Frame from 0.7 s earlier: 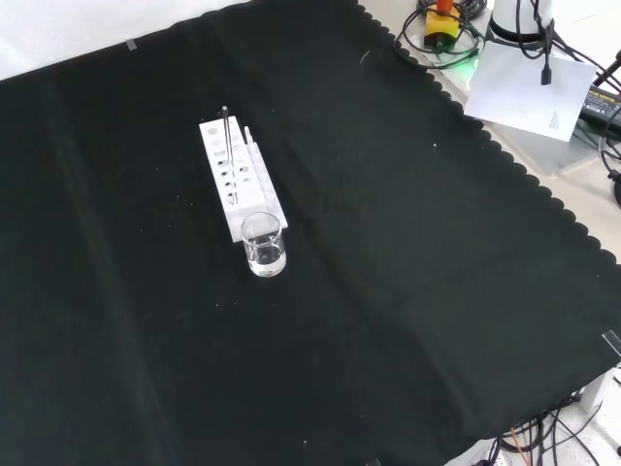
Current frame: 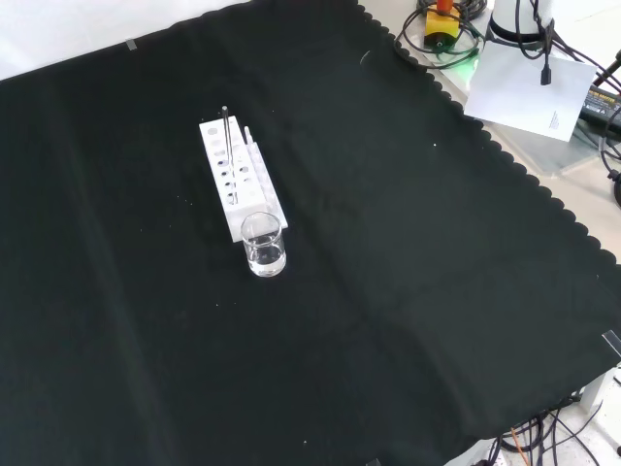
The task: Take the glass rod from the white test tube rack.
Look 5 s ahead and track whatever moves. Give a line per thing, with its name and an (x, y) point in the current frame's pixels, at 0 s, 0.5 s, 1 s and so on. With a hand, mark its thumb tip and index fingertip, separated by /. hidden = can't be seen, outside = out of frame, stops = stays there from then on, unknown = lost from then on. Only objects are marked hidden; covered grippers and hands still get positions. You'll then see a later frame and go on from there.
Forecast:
white robot hand: outside outside outside outside (266, 25)/(190, 11) (265, 52)/(191, 39) (264, 79)/(191, 68) (263, 101)/(191, 92) (260, 116)/(192, 109) (254, 123)/(200, 119) (250, 122)/(215, 117)

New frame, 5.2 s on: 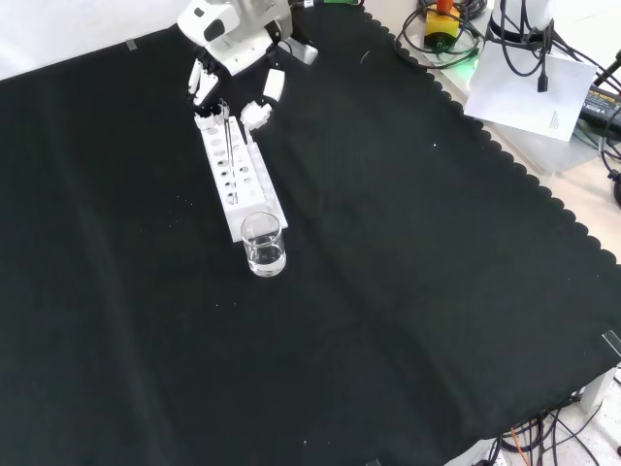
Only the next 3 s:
clear glass rod: (230, 155) (230, 155) (232, 155) (231, 155) (232, 149) (236, 128) (249, 105)
white robot hand: (249, 122)/(218, 116) (244, 123)/(217, 119) (240, 125)/(222, 125) (238, 123)/(223, 127) (240, 109)/(225, 114) (246, 85)/(229, 92) (260, 55)/(242, 61)

